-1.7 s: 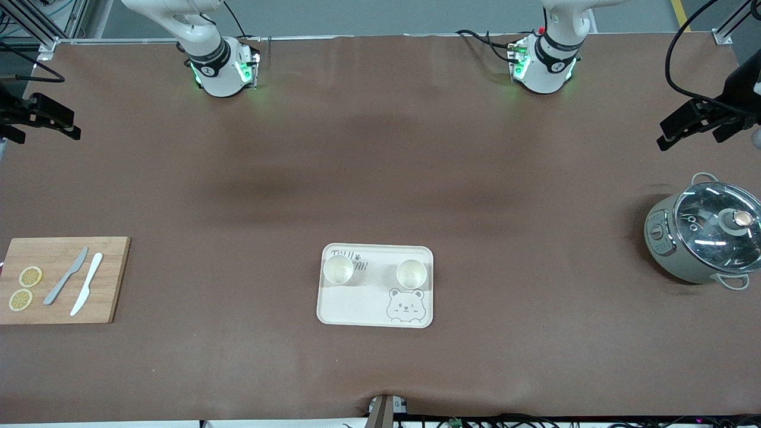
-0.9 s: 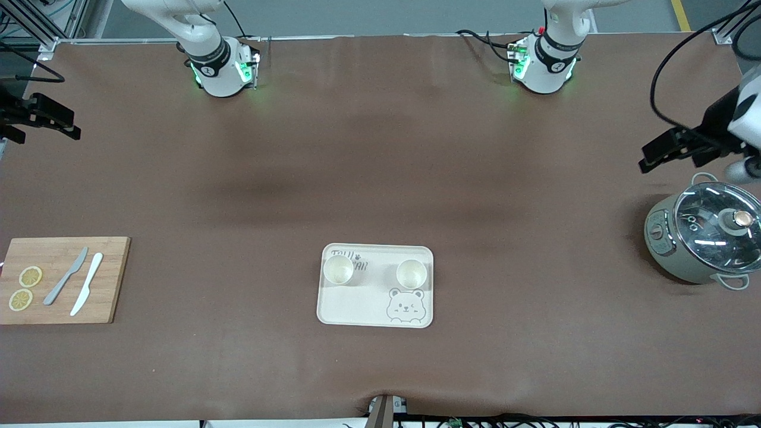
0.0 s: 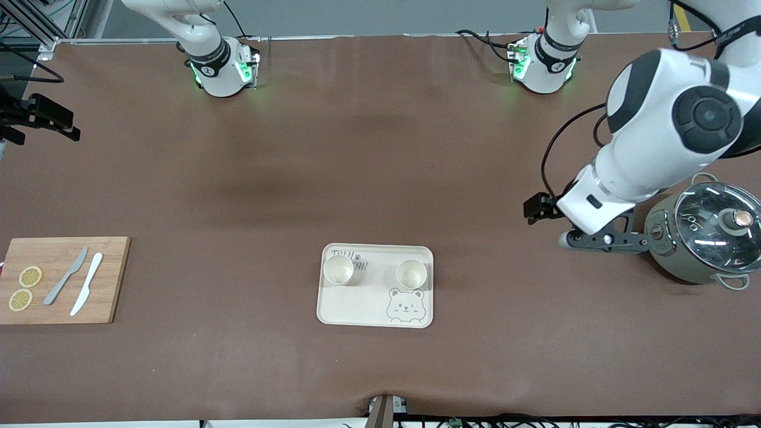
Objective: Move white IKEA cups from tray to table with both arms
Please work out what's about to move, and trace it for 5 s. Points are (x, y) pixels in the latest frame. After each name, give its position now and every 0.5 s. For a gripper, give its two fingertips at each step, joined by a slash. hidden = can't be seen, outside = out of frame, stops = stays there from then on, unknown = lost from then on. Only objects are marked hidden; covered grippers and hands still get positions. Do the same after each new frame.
white cup: (339, 270) (339, 270) (339, 270) (339, 270) (339, 270) (339, 270) (339, 270) (338, 269) (337, 266) (335, 263) (298, 251)
white cup: (411, 273) (411, 273) (411, 273) (411, 273) (413, 273) (425, 277) (464, 287) (508, 277) (525, 263) (542, 250) (550, 244)
robot's left gripper: (531, 220)/(575, 223) (462, 254)/(503, 253) (414, 259)/(451, 256) (410, 266)/(436, 263) (416, 267)/(421, 267) (433, 274)/(434, 274) (480, 284)/(481, 284) (524, 272)/(525, 272) (555, 249)/(556, 249) (557, 243)/(560, 242) (562, 251)/(587, 246)
robot's right gripper: (26, 140)/(77, 136) (20, 147)/(71, 143) (44, 175)/(91, 171) (78, 216)/(120, 212) (137, 245)/(173, 242) (213, 256)/(246, 263) (275, 256)/(304, 269) (304, 256)/(331, 271) (327, 260)/(339, 267) (332, 264)/(332, 264) (287, 248)/(287, 248)

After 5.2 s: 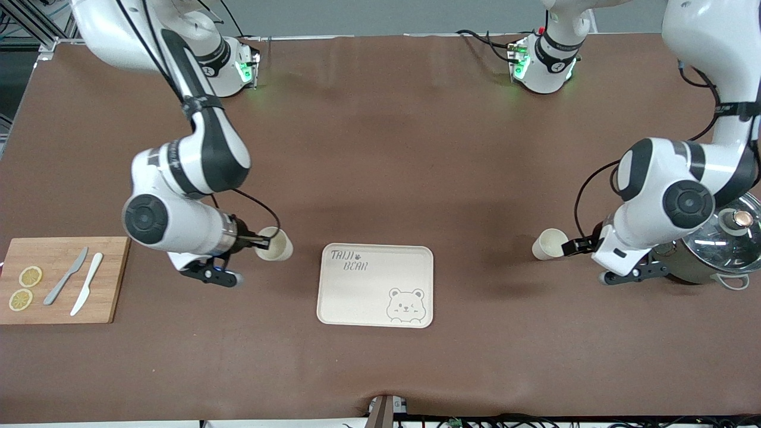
white cup: (275, 244) (214, 217) (200, 216) (187, 216) (179, 216) stops
robot's left gripper: (570, 252)/(604, 245) (611, 244)/(651, 233) (640, 222)/(685, 209) (662, 195)/(711, 180) (663, 189)/(713, 177) (658, 172)/(711, 163) (658, 166)/(710, 157) (655, 165)/(707, 157) stops
robot's right gripper: (260, 241)/(261, 241) (196, 217)/(197, 217) (158, 212)/(159, 212) (165, 216)/(166, 216) (162, 218)/(164, 218) (138, 223)/(162, 214) (66, 249)/(108, 235) (53, 205)/(100, 195) (32, 139)/(85, 135) (38, 132)/(89, 129) (44, 131)/(93, 128)

